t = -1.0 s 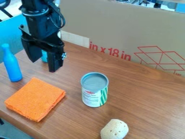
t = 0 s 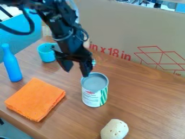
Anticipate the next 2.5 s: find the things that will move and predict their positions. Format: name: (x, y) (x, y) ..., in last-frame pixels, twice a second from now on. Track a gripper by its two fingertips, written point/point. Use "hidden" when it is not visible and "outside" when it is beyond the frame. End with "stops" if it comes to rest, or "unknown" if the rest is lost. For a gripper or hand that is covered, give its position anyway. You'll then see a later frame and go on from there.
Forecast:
green and white can: (95, 90) (95, 90) (91, 92) (84, 99) (76, 106) (70, 112)
black robot gripper: (86, 76)/(68, 71) (93, 84)/(76, 77) (92, 88)/(74, 81) (78, 87)/(59, 80) (64, 86)/(43, 80) (52, 85)/(30, 79)

